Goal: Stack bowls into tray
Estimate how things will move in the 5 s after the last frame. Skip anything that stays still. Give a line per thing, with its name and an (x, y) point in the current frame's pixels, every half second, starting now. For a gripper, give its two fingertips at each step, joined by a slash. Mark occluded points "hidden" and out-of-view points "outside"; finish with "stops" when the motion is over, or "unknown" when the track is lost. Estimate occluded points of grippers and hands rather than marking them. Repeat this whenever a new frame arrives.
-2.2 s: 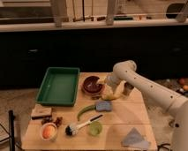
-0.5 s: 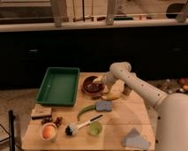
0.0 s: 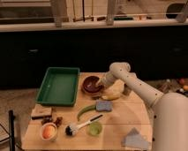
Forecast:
dark red bowl: (93, 84) (92, 83) (92, 81) (91, 80) (91, 78) (91, 76) (89, 76) (85, 76) (80, 77) (78, 77) (77, 75)
translucent pink bowl: (93, 87) (92, 86) (92, 84) (91, 83) (91, 82) (90, 80) (88, 80) (84, 80) (80, 80) (78, 80) (77, 79)
green plastic tray: (59, 87) (59, 87) (59, 87) (59, 87) (59, 87) (59, 87) (58, 87) (56, 87) (53, 87) (51, 87) (51, 87)
robot's right gripper: (103, 90)/(97, 87) (101, 89)/(100, 89) (102, 88)/(101, 87) (102, 87)/(102, 86) (103, 83)/(102, 83) (100, 82)/(99, 82) (96, 82)/(95, 82) (92, 83)/(91, 82) (87, 83)/(86, 83) (89, 82)/(88, 82) (87, 81)/(86, 80)

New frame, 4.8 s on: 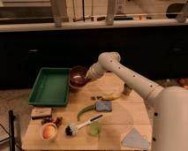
dark red bowl: (79, 76) (75, 75) (67, 75) (63, 77) (58, 79) (56, 79) (51, 81) (50, 82) (49, 83) (48, 85) (52, 89)
translucent pink bowl: (79, 79) (75, 78) (67, 78) (63, 80) (58, 82) (55, 82) (51, 83) (50, 84) (49, 85) (47, 87) (52, 90)
robot's right gripper: (88, 81)/(87, 81) (84, 80)/(83, 79) (76, 79)/(75, 79) (73, 81)/(72, 81) (68, 83)/(67, 82) (66, 83)/(65, 82) (61, 84)/(60, 84) (60, 86)/(59, 86) (60, 87)/(57, 86) (63, 89)/(51, 86) (65, 89)/(49, 86)

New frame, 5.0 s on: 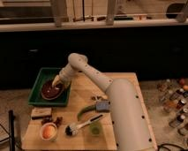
robot's right gripper: (65, 89)/(49, 86) (65, 89)/(49, 86) (66, 89)/(49, 85) (67, 87)/(51, 84) (68, 85)/(51, 81) (68, 84)/(52, 79) stops

